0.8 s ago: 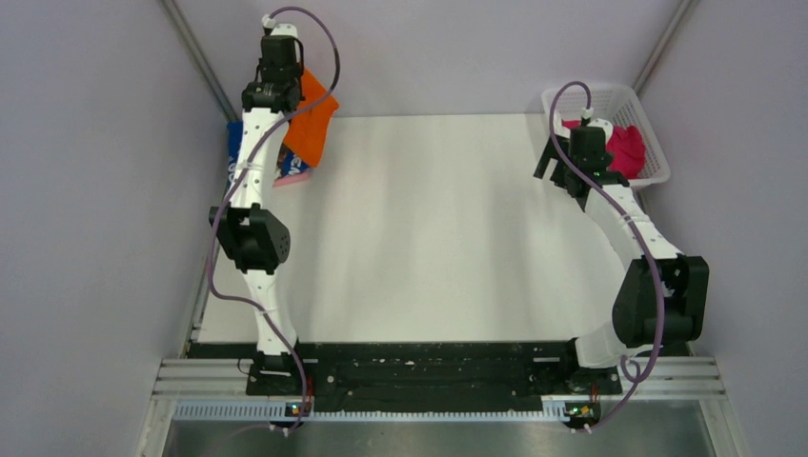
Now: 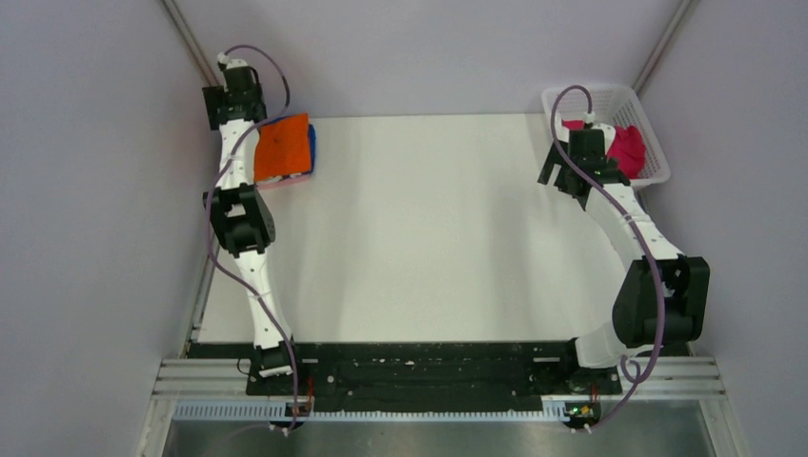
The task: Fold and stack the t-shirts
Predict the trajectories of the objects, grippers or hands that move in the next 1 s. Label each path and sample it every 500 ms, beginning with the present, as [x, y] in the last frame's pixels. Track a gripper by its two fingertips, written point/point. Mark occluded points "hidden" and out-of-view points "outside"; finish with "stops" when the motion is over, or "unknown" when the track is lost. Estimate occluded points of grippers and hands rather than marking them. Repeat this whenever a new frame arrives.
robot's left gripper: [215, 124]/[248, 119] [251, 143]/[283, 129] [325, 221]/[357, 216]
robot's right gripper: [550, 177]/[587, 189] [555, 190]/[591, 205] [548, 215]/[583, 230]

